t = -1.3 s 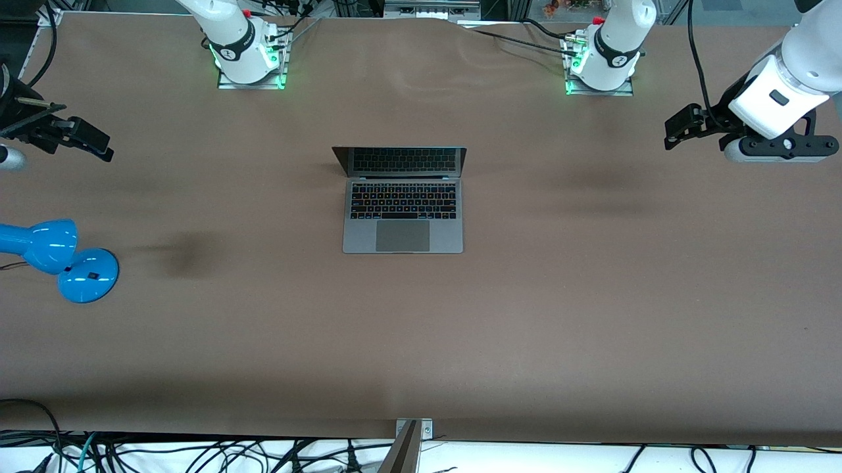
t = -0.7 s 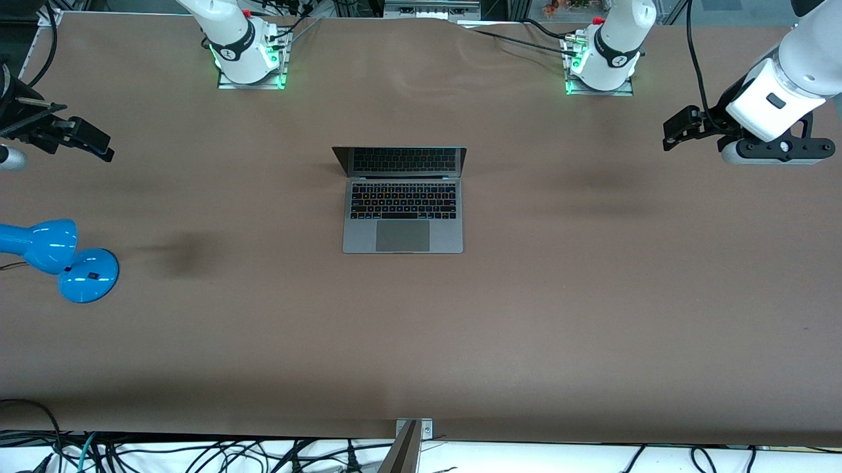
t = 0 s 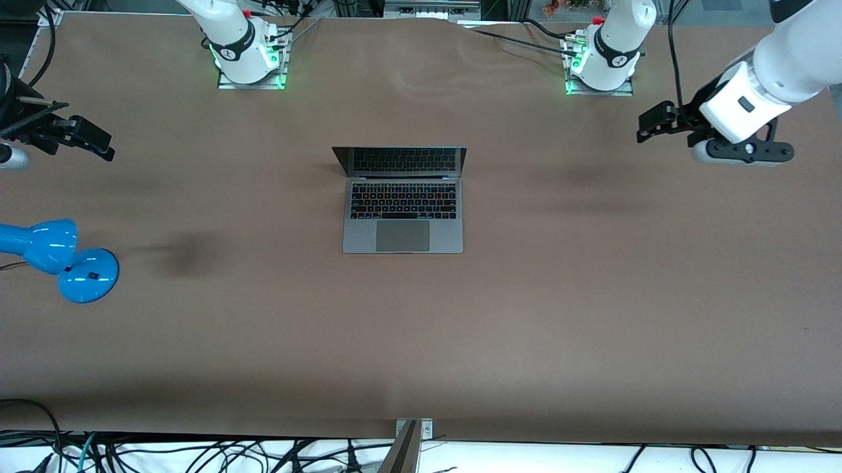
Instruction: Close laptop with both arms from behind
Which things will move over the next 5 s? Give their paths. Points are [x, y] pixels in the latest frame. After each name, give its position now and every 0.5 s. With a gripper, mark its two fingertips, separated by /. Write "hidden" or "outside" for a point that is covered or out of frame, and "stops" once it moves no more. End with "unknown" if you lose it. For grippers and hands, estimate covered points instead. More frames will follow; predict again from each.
robot's left gripper: [640, 137]/[688, 139] [606, 137]/[652, 140] [557, 129]/[603, 130] [504, 122]/[549, 121] [476, 112]/[519, 114] [475, 116]/[509, 117] [475, 125]/[479, 125] [461, 135]/[461, 135] [452, 151]/[453, 151] [449, 174]/[449, 174] [448, 188]/[448, 188]
robot's right gripper: [58, 150]/[109, 157] [58, 151]/[110, 156] [58, 151]/[110, 156] [67, 152]/[120, 156] [179, 147]/[227, 138] [276, 133]/[318, 121] [333, 119]/[359, 116] [352, 120]/[352, 120] [353, 132]/[353, 132] [352, 150]/[352, 150] [350, 184]/[350, 184]

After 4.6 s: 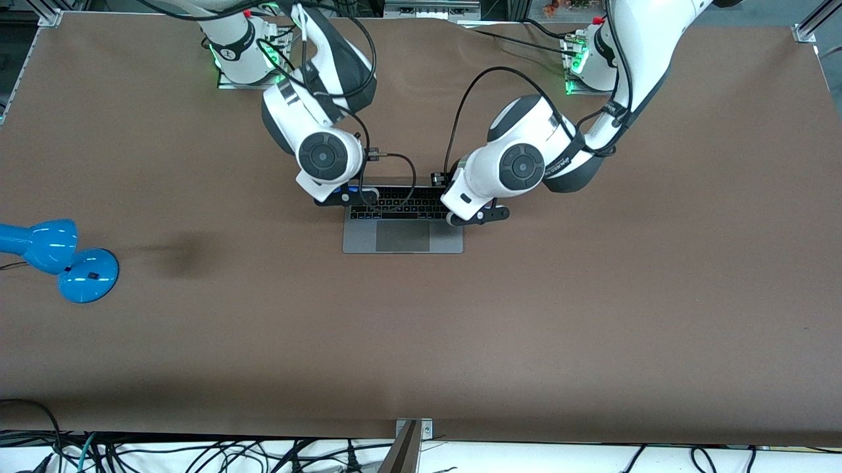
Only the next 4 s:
robot's left gripper: [448, 179]/[449, 178] [447, 191]/[448, 191] [448, 201]/[448, 201] [449, 212]/[449, 212] [448, 220]/[448, 220] [447, 221]/[448, 221] [453, 231]/[475, 225] [491, 215]/[530, 210] [587, 183]/[632, 183]
robot's right gripper: [352, 157]/[352, 157] [349, 191]/[350, 191] [353, 213]/[353, 213] [353, 227]/[353, 227] [355, 234]/[355, 234] [341, 248]/[355, 248] [263, 237]/[303, 243] [189, 235]/[232, 242] [84, 190]/[130, 202]

